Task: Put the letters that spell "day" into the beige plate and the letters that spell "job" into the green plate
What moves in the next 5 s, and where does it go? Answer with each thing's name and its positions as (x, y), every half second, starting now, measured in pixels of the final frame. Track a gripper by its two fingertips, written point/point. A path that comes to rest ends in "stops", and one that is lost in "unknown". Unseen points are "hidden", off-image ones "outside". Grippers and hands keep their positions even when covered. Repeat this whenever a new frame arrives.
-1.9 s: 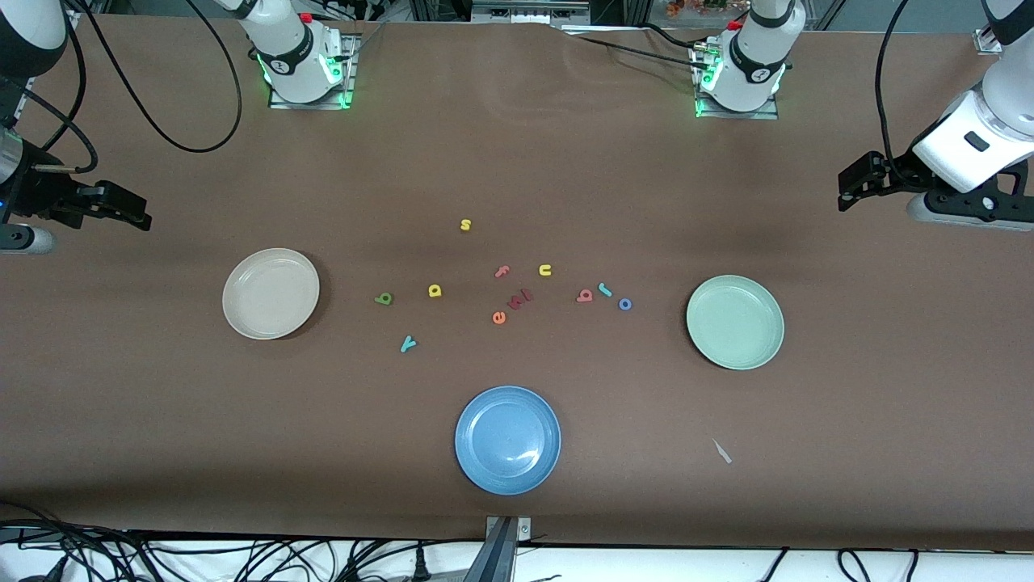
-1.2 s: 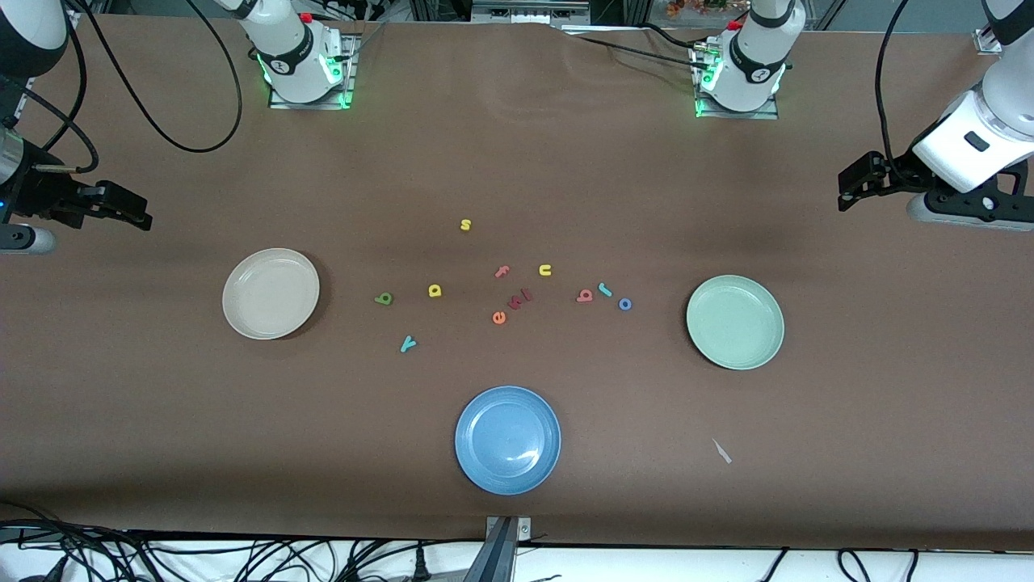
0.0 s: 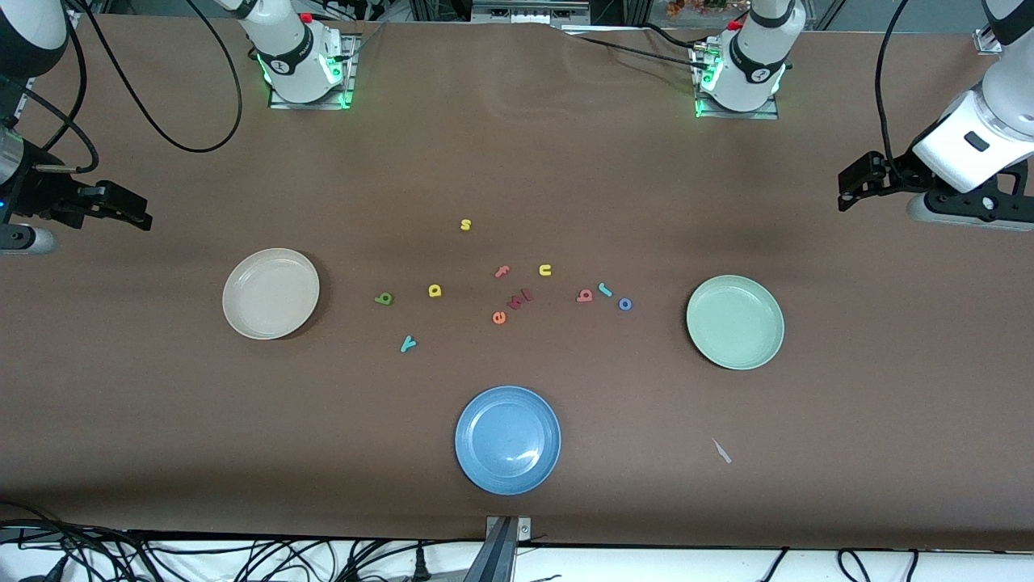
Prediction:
robot's left gripper: (842, 205)/(906, 212) (842, 205)/(906, 212) (829, 216)/(892, 223) (798, 230)/(856, 239) (720, 231)/(772, 253) (655, 265)/(691, 301) (611, 281)/(633, 322) (584, 278)/(598, 319) (585, 284)/(594, 318) (582, 284)/(588, 312) (582, 289)/(587, 310)
robot's right gripper: (86, 221)/(147, 224) (87, 220)/(148, 223) (87, 220)/(149, 223) (96, 221)/(157, 223) (159, 246)/(215, 243) (282, 278)/(331, 282) (365, 277)/(409, 283) (400, 282)/(441, 287) (401, 287)/(441, 292) (409, 288)/(448, 292) (424, 291)/(441, 293)

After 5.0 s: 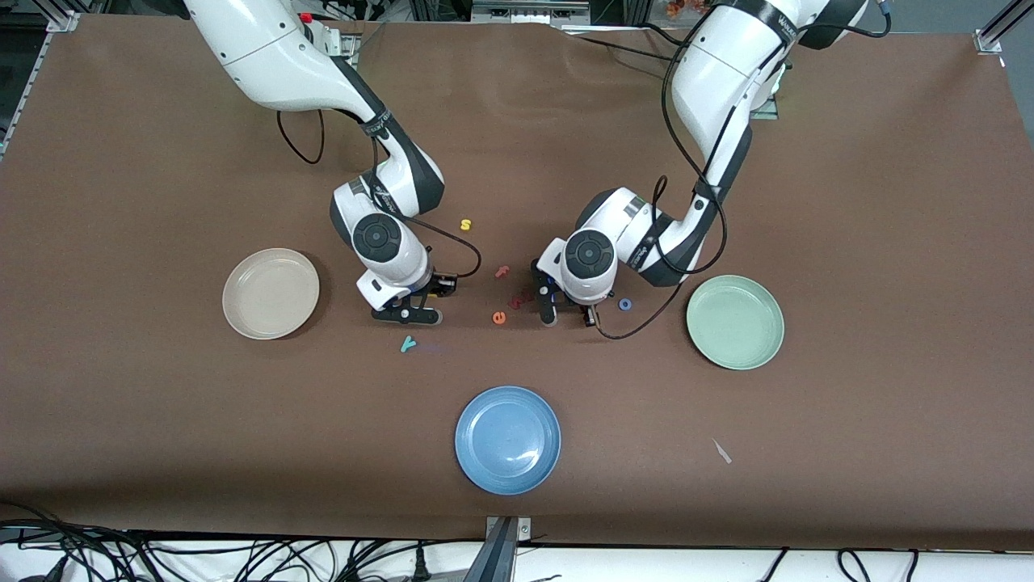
yellow letter d: (435, 291) hidden hidden hidden (286, 296) hidden (286, 296) stops
robot's left gripper: (582, 289)/(587, 310) (584, 296)/(587, 307) (603, 295)/(606, 306) (656, 294)/(661, 306) (722, 311)/(729, 322) (738, 295)/(746, 304) (736, 295)/(745, 303) (737, 294)/(745, 302) (731, 289)/(752, 309) (730, 288)/(766, 314) (682, 290)/(725, 304)
robot's right gripper: (424, 291)/(441, 293) (427, 295)/(439, 296) (373, 301)/(386, 302) (302, 292)/(315, 293) (271, 287)/(297, 288) (309, 298)/(347, 314) (374, 322)/(403, 350) (390, 333)/(417, 363) (396, 332)/(419, 359) (403, 342)/(412, 353) (407, 341)/(412, 347)

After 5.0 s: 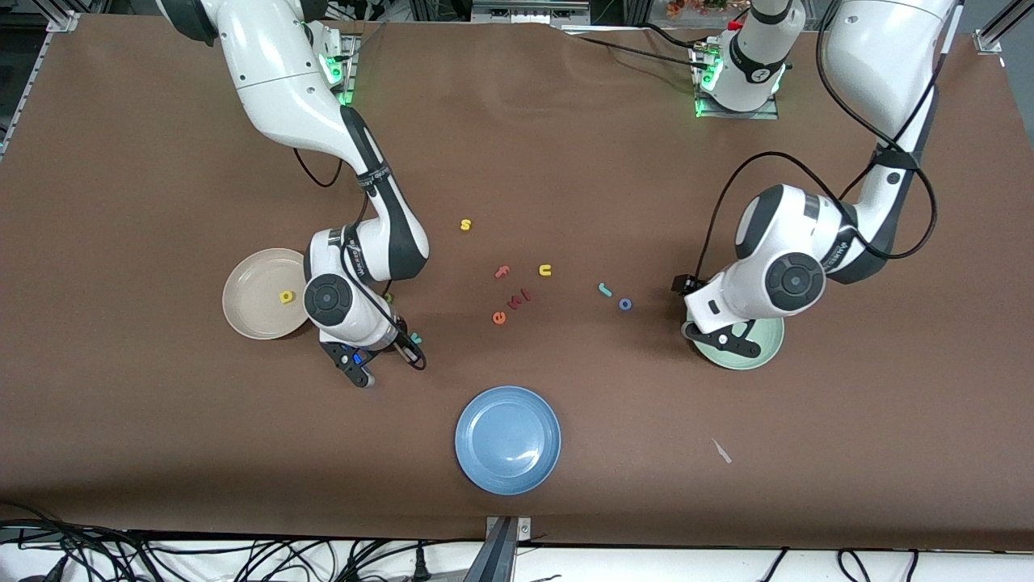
teal letter y: (414, 339) hidden hidden hidden hidden hidden (279, 301) stops
robot's left gripper: (682, 290)/(726, 304) (638, 300)/(682, 295) (616, 317)/(651, 298) (620, 309)/(635, 300) (617, 308)/(631, 298) (619, 307)/(628, 301) (625, 313)/(633, 307) (656, 305)/(666, 299) (714, 303)/(725, 297) stops
robot's right gripper: (407, 341)/(412, 347) (378, 330)/(384, 333) (300, 303)/(307, 304) (276, 299)/(282, 299) (290, 294)/(323, 293) (322, 294)/(361, 275) (354, 312)/(384, 281) (360, 318)/(386, 288) (372, 315)/(394, 289) (378, 310)/(389, 296) (380, 308)/(388, 299)

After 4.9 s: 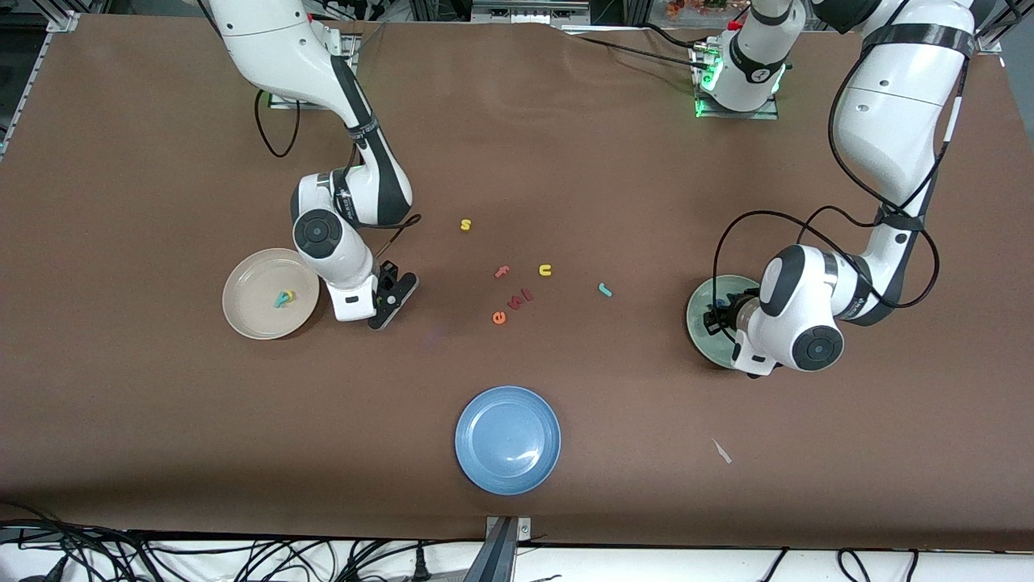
robot's left gripper: (711, 306)/(726, 297) (701, 318)/(739, 297) (660, 305)/(700, 283) (613, 303)/(647, 276) (599, 301)/(624, 278) (599, 299)/(614, 285) (600, 294)/(608, 288) (599, 292)/(605, 287) (603, 294)/(606, 291) (646, 303)/(650, 300) (679, 314)/(684, 313)
robot's right gripper: (379, 308)/(388, 299) (376, 308)/(385, 299) (304, 306)/(316, 299) (261, 301)/(290, 293) (263, 298)/(307, 298) (274, 287)/(319, 292) (227, 268)/(279, 270) (131, 227)/(189, 235) (112, 205)/(174, 211) (108, 203)/(171, 207) (97, 202)/(161, 205)

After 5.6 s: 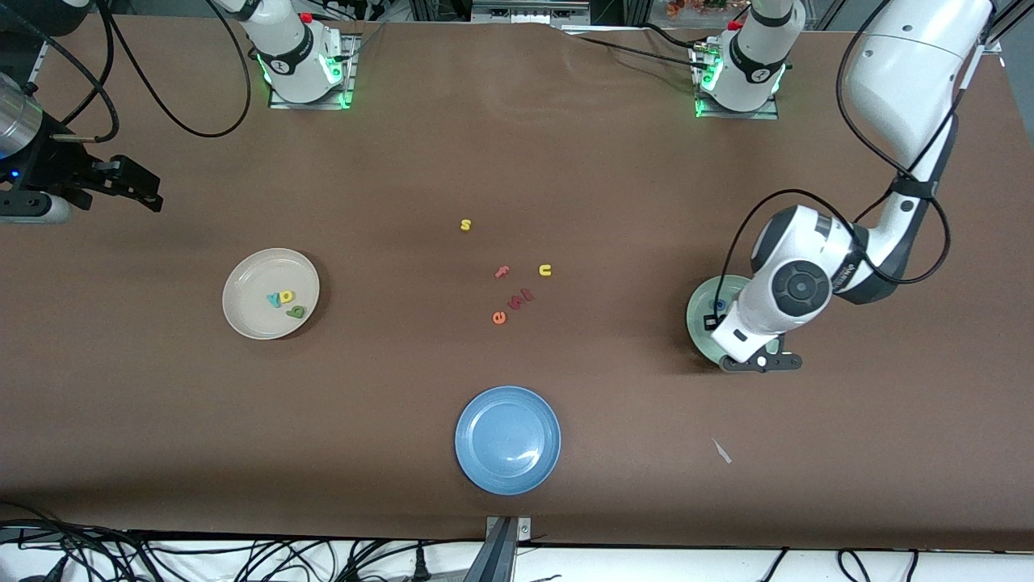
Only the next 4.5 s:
robot's left gripper: (725, 327)/(730, 327) (722, 324)/(727, 324) (715, 328)/(735, 330) (715, 330)/(761, 334) (741, 311)/(797, 315) (771, 285)/(835, 289) (801, 266)/(868, 272) (845, 239)/(910, 244) (803, 231)/(862, 237) (826, 229)/(890, 239)

